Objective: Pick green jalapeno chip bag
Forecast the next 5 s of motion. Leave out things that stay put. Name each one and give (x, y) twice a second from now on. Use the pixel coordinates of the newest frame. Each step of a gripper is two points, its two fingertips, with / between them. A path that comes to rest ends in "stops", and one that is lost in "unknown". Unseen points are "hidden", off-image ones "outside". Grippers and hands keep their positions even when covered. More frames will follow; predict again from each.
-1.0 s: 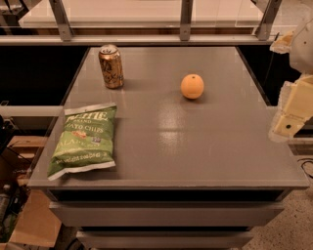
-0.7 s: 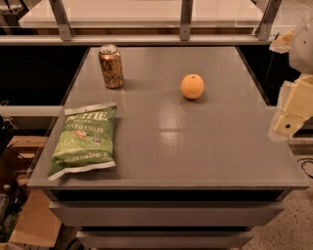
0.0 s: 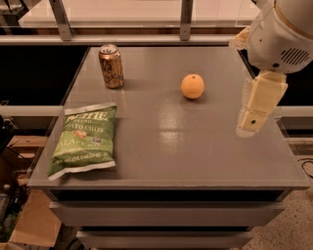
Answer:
robot gripper: (244, 134)/(231, 45) (215, 132)/(197, 48) (188, 133)/(166, 55) (186, 134)/(164, 55) (171, 135)/(143, 58) (152, 137)/(113, 63) (138, 140)/(92, 73) (127, 145)/(75, 84) (117, 150)/(63, 94) (112, 157)/(57, 103) (102, 159)/(59, 118)

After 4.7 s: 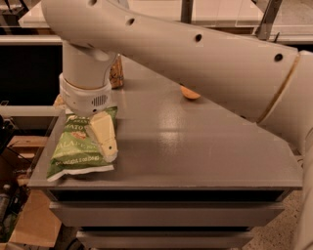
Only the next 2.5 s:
green jalapeno chip bag: (85, 143) (81, 142) (78, 138) (77, 132) (79, 118) (80, 106)
robot gripper: (111, 159)/(55, 106) (98, 159)/(62, 125) (89, 152)/(65, 131) (82, 140)/(66, 126) (81, 124)/(67, 110) (82, 112)/(67, 98)

